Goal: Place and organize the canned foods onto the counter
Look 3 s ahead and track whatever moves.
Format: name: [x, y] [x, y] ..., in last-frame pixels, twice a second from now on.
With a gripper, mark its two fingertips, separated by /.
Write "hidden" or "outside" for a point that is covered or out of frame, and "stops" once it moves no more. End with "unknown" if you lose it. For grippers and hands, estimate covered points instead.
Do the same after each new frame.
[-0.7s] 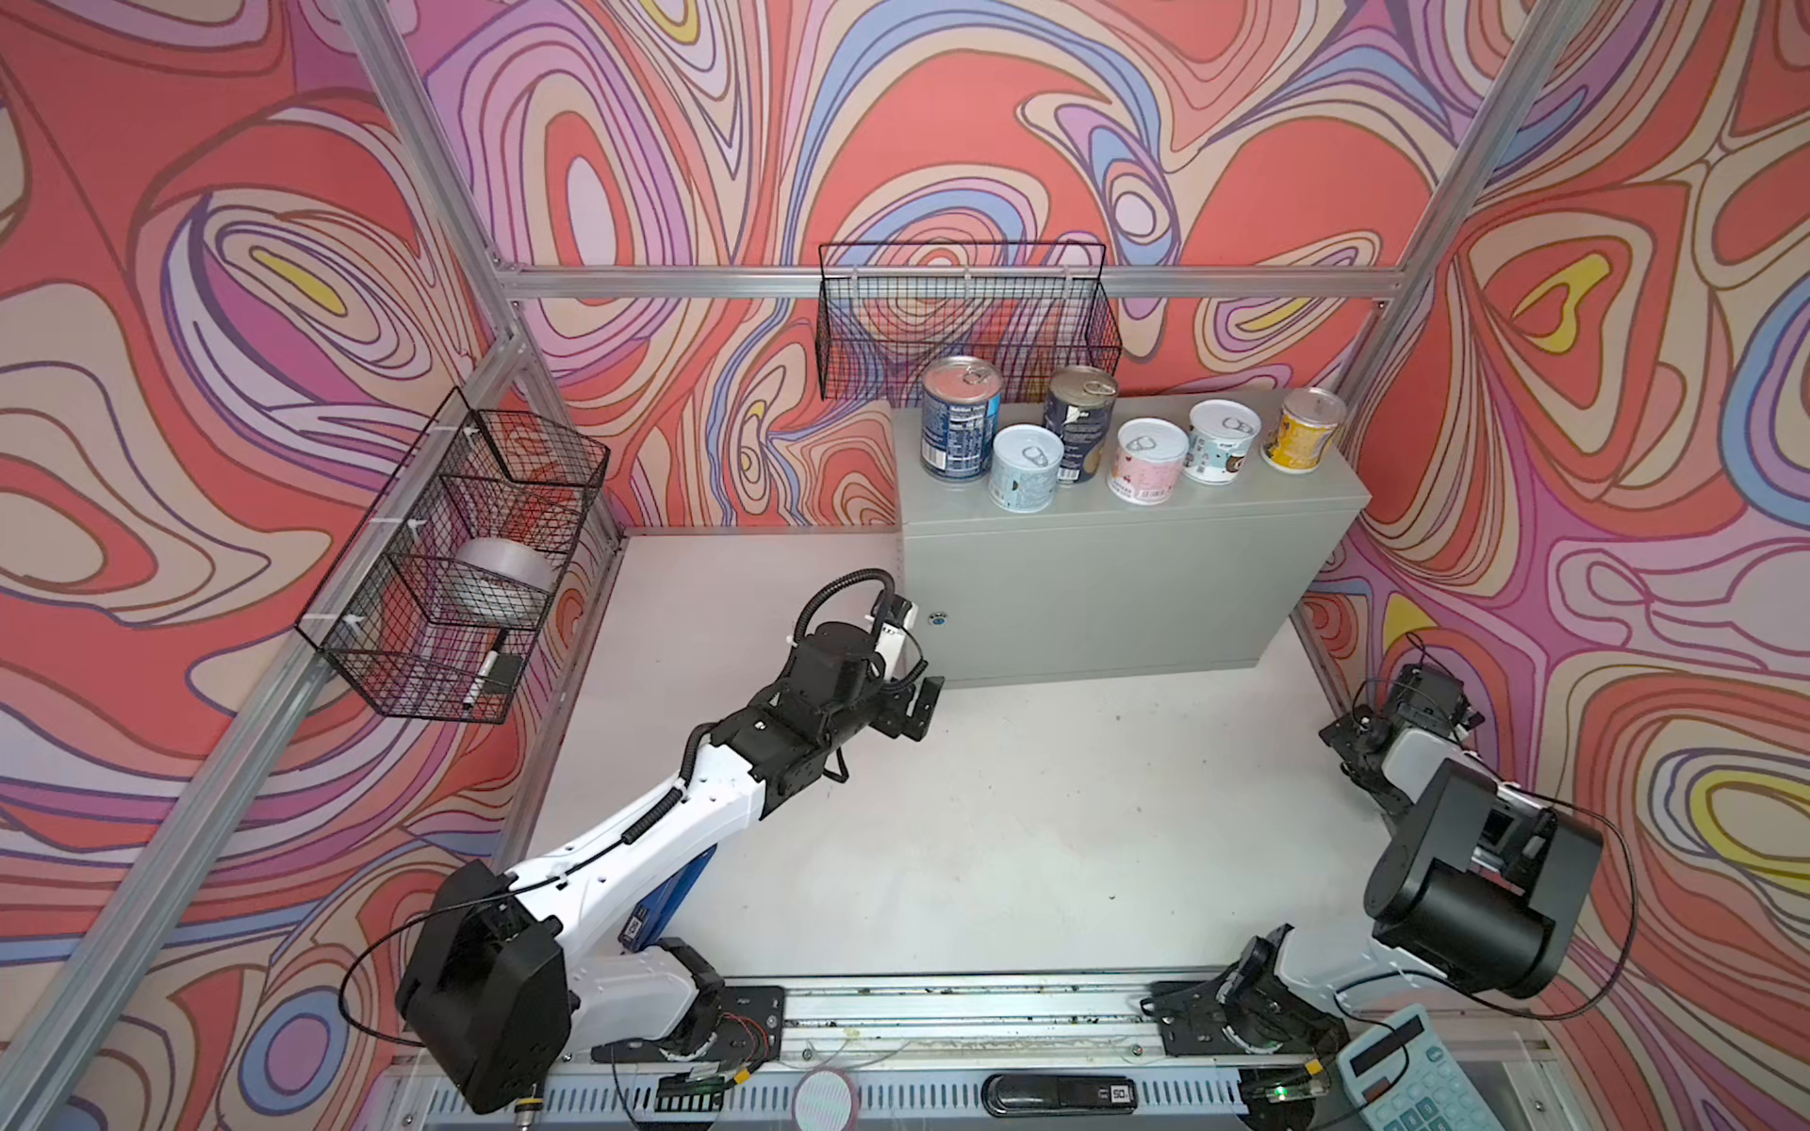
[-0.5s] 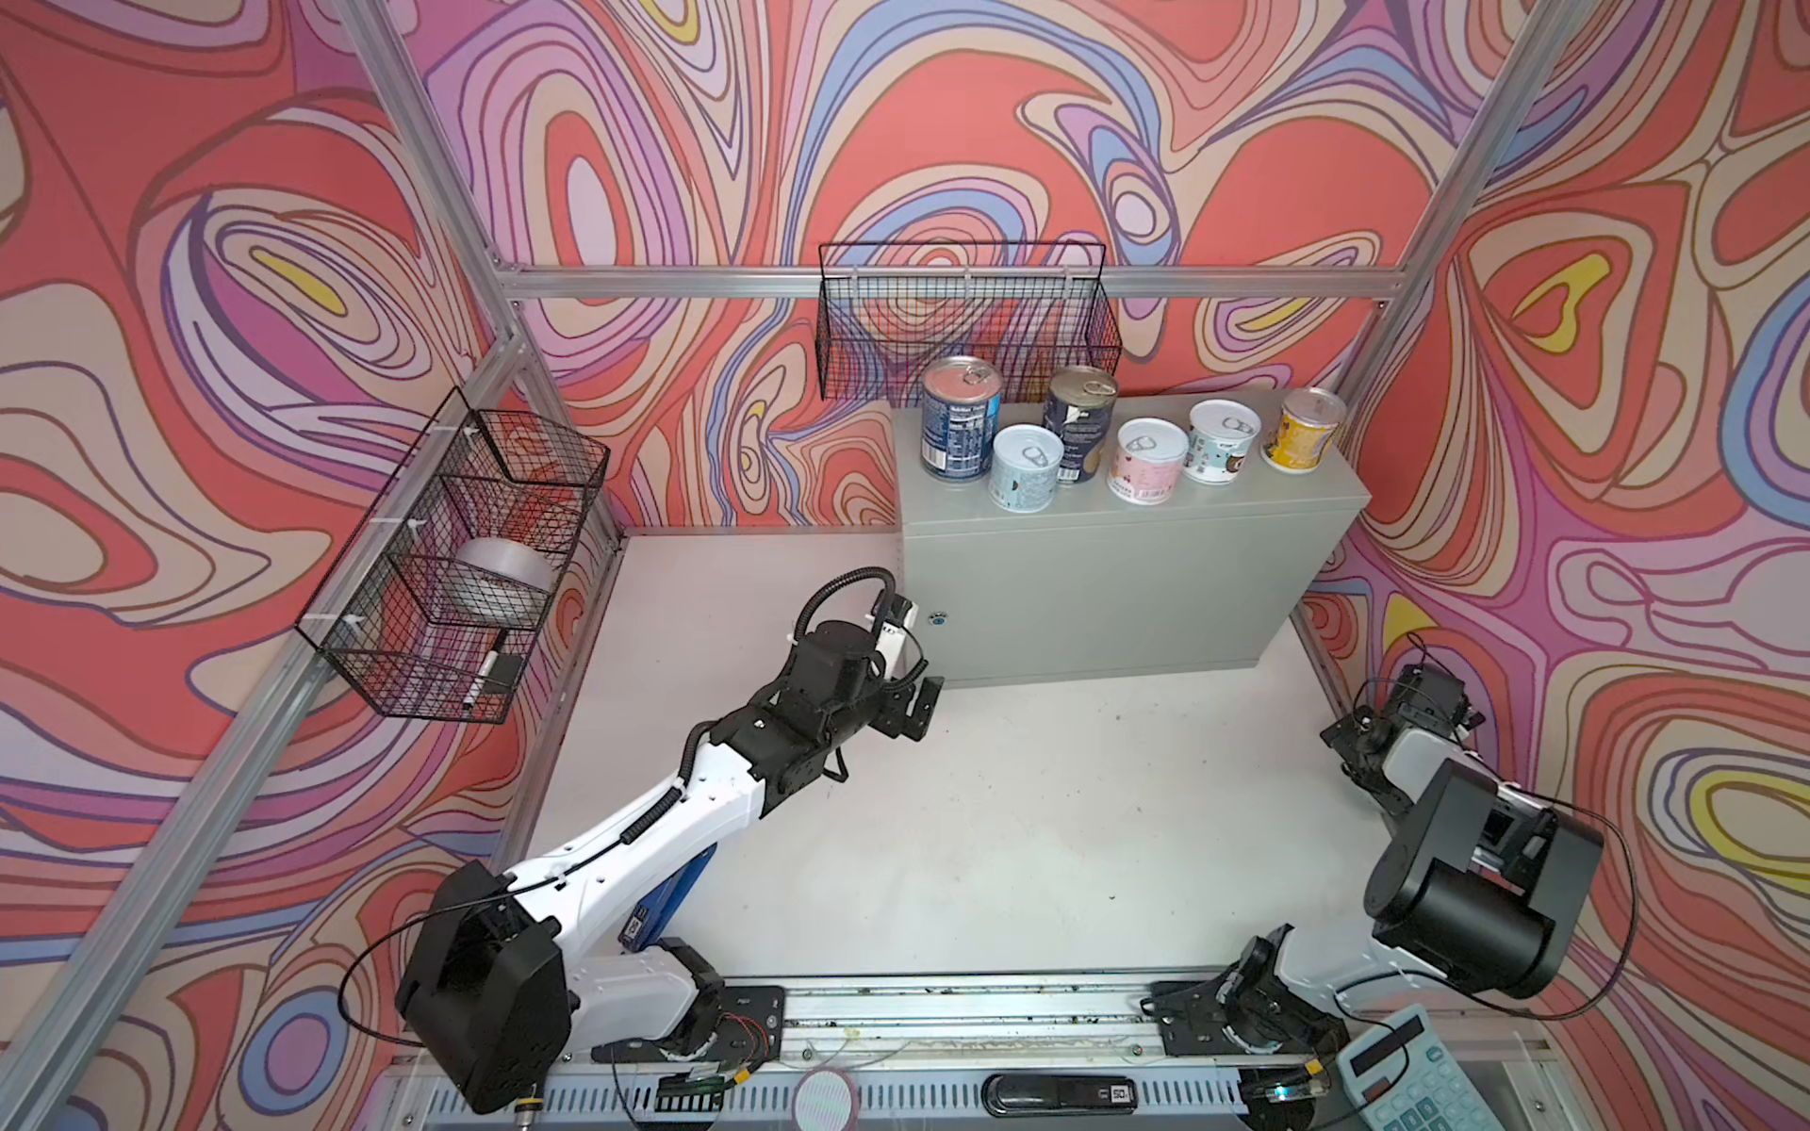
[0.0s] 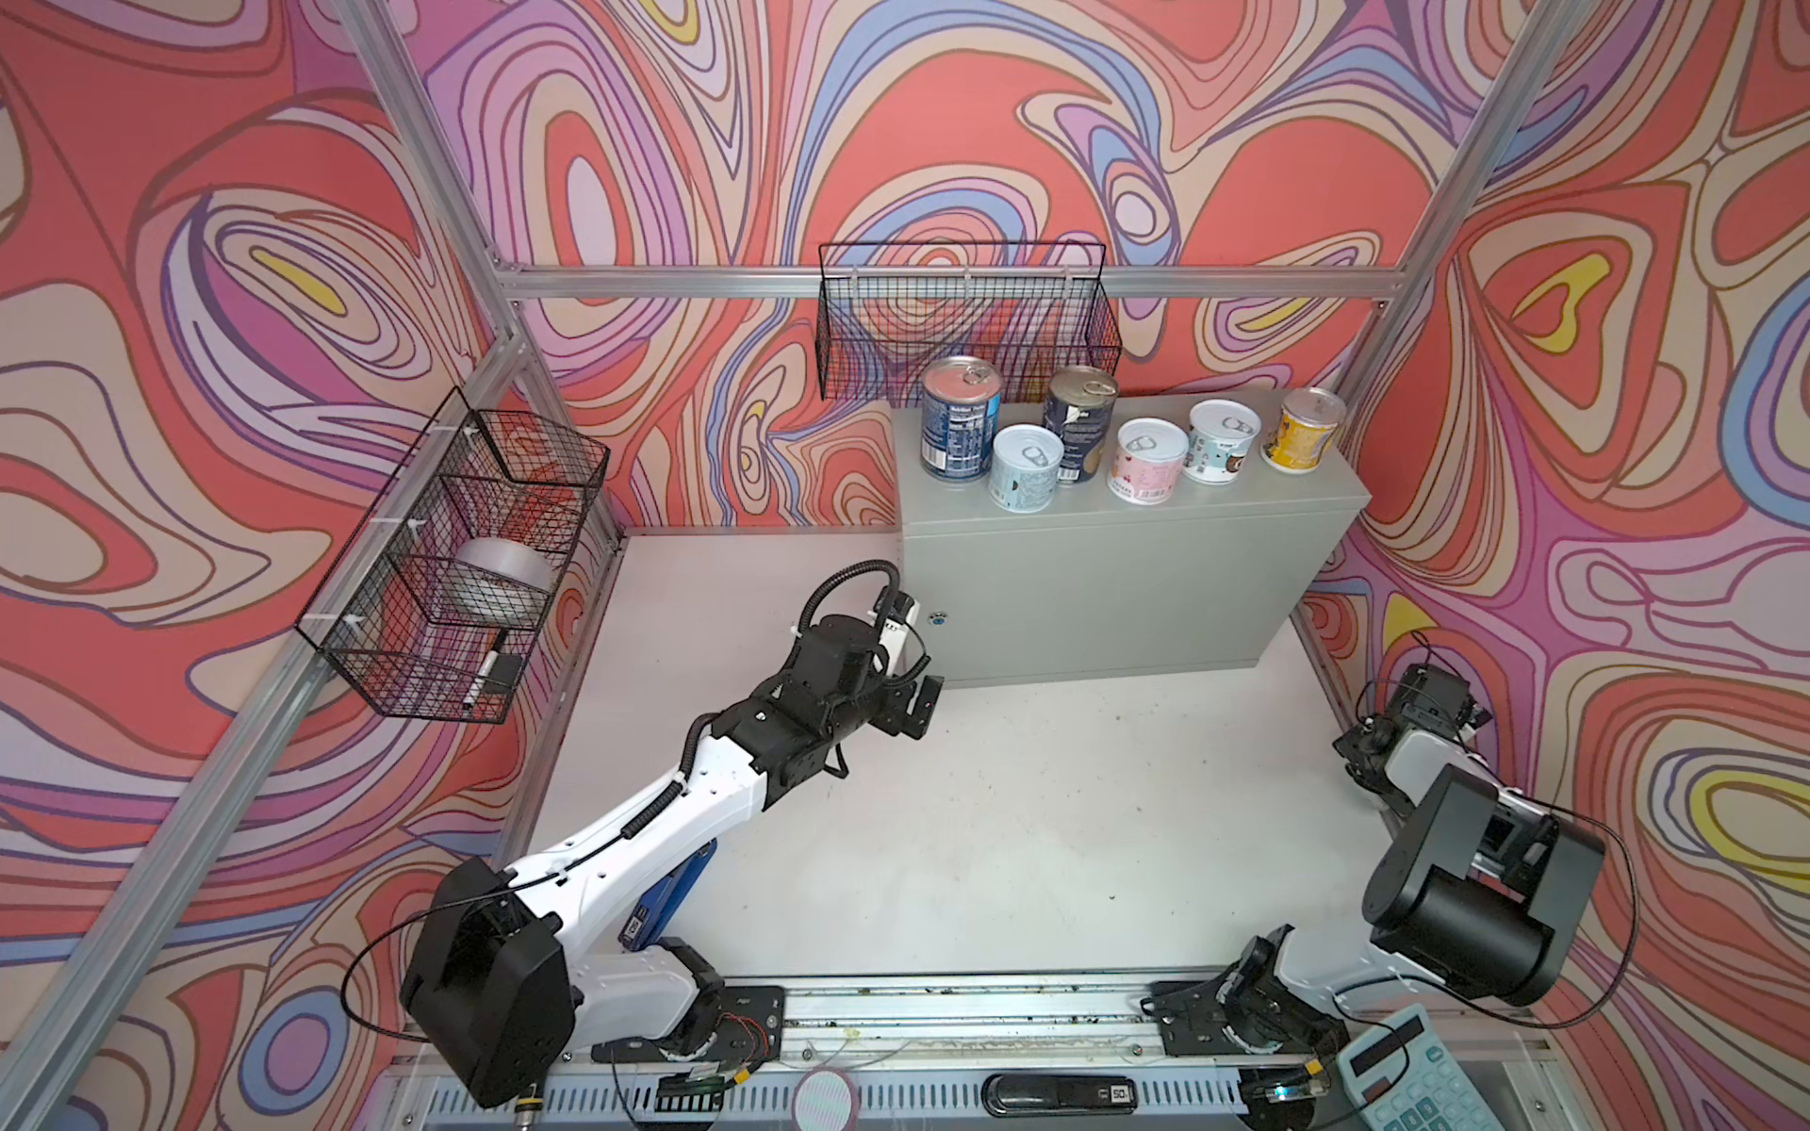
robot's left gripper: [874, 648]/[941, 682] [870, 649]/[937, 682] [865, 647]/[933, 679] [787, 646]/[859, 667] [725, 661]/[796, 671] [715, 688]/[786, 697] [692, 680]/[761, 679]
robot's right gripper: [1365, 751]/[1409, 797] [1368, 756]/[1400, 790] [1361, 756]/[1381, 777] [1249, 667]/[1292, 693] [1190, 656]/[1236, 672] [1154, 646]/[1211, 654] [1148, 648]/[1215, 657]

